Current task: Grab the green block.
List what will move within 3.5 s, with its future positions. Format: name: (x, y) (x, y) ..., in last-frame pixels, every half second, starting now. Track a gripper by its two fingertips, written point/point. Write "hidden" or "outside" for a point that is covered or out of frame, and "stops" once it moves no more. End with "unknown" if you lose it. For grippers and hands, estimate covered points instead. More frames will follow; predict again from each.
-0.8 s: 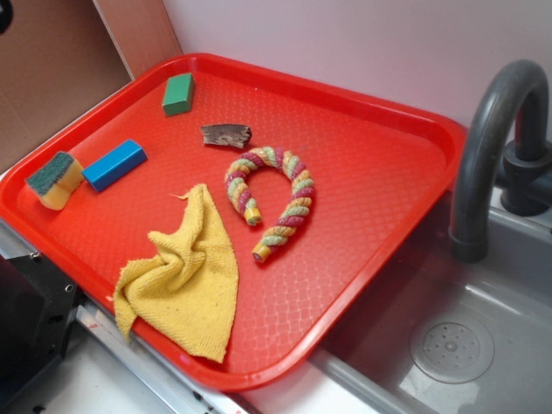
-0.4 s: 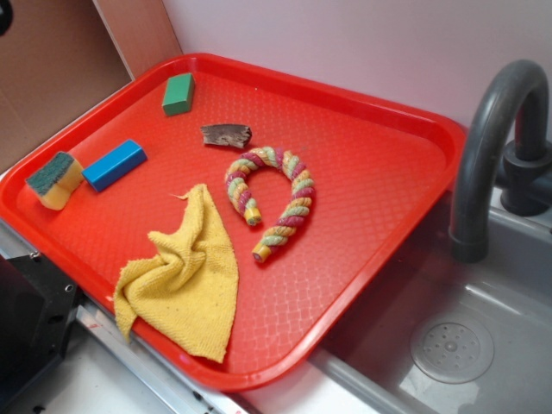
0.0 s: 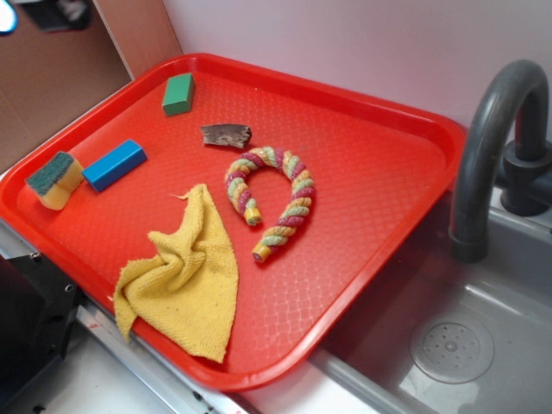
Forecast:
green block: (179, 94) (179, 94) (179, 94) (179, 94) (183, 92) (189, 89) hidden hidden
robot's right gripper: (18, 34)/(77, 33) (84, 51)/(147, 33) (131, 63)/(188, 50) (151, 83)/(203, 73) (166, 102)/(215, 92) (171, 107)/(206, 101) (141, 75)/(180, 70) outside

